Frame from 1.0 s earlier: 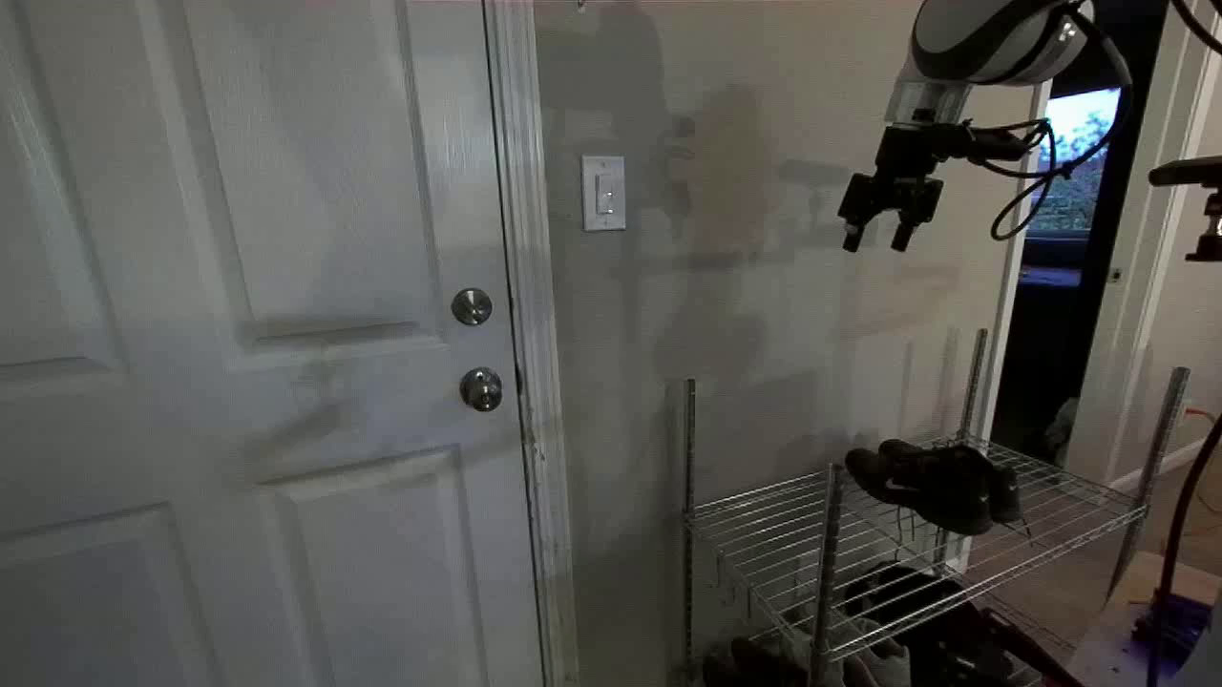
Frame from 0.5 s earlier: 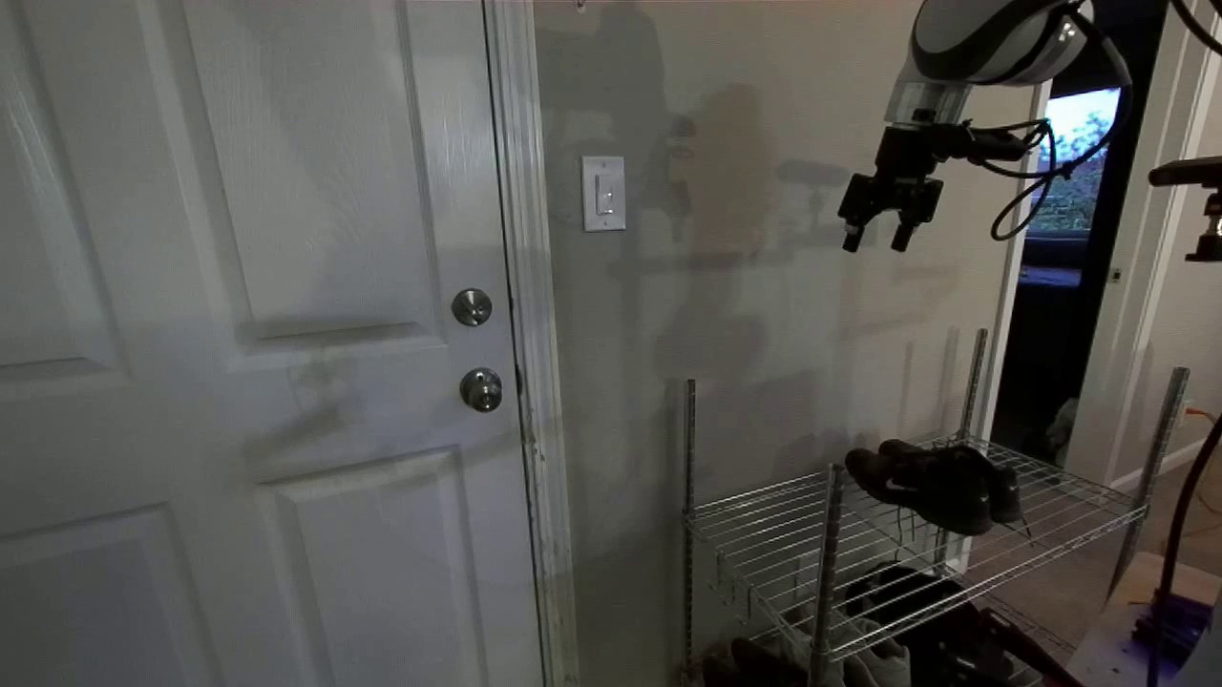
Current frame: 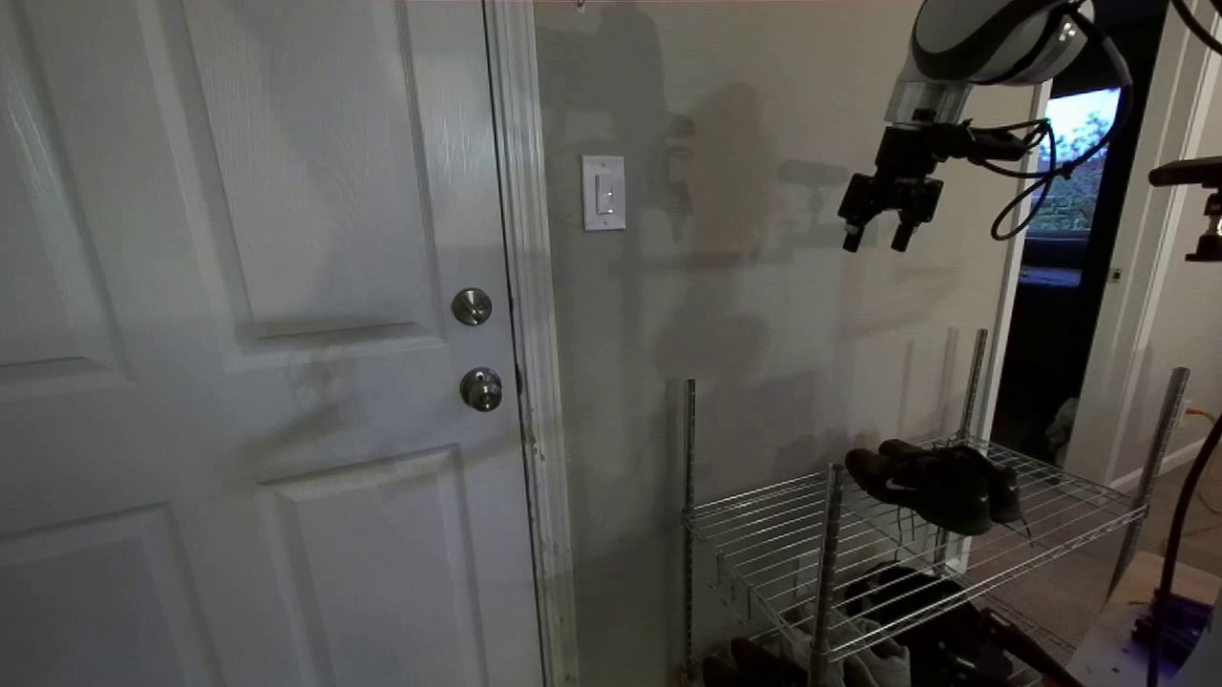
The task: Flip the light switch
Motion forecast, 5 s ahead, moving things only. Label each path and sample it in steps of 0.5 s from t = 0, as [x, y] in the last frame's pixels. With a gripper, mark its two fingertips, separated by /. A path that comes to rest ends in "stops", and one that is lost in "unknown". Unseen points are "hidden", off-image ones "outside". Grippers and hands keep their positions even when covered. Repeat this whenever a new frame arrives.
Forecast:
gripper: [897, 251]/[852, 251] [897, 251]/[852, 251] [897, 251]/[852, 251] [885, 254]/[841, 255] [811, 266]/[772, 268] [745, 246]/[721, 248] [698, 224]/[692, 223] [689, 213]/[688, 213] [689, 213]/[688, 212] [674, 210]/[672, 210] [647, 198]/[645, 198]

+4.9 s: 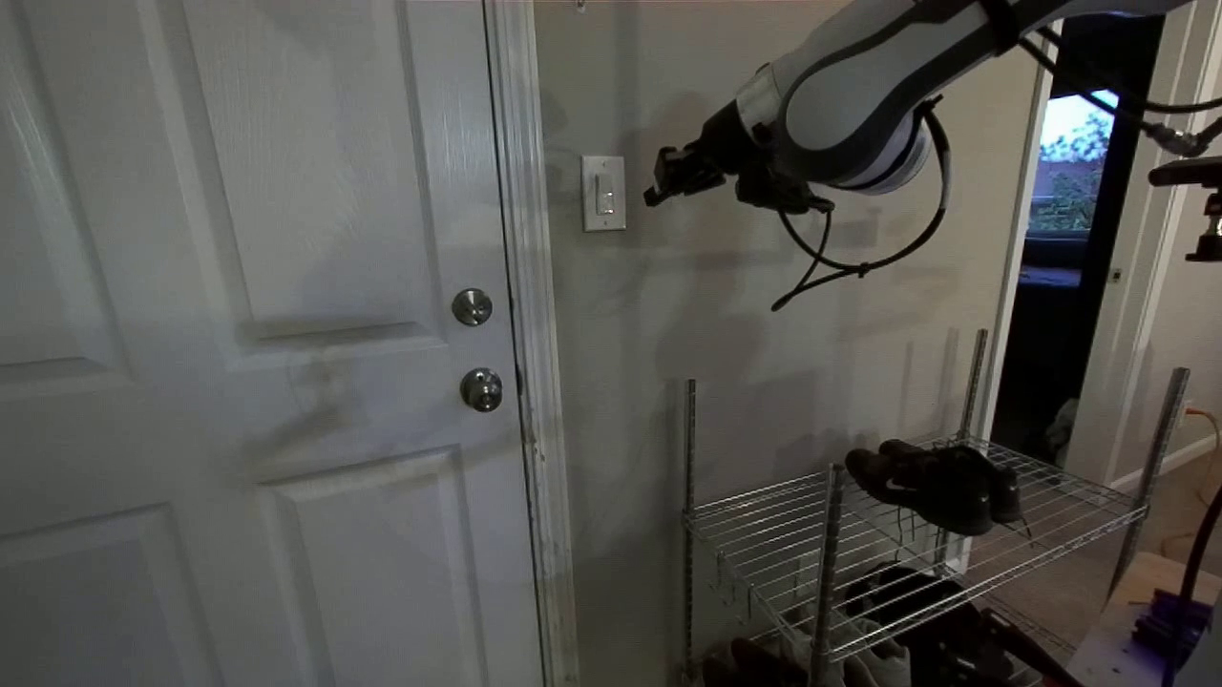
gripper: [649, 201]/[647, 201] [632, 190]/[630, 189] [627, 180]/[625, 180] [622, 186]/[620, 185] [611, 188]/[609, 187] [590, 201]/[588, 201] [590, 200]/[588, 200] [610, 173]/[609, 172] [614, 168]/[613, 168] [601, 180]/[600, 180] [601, 186]/[599, 186]

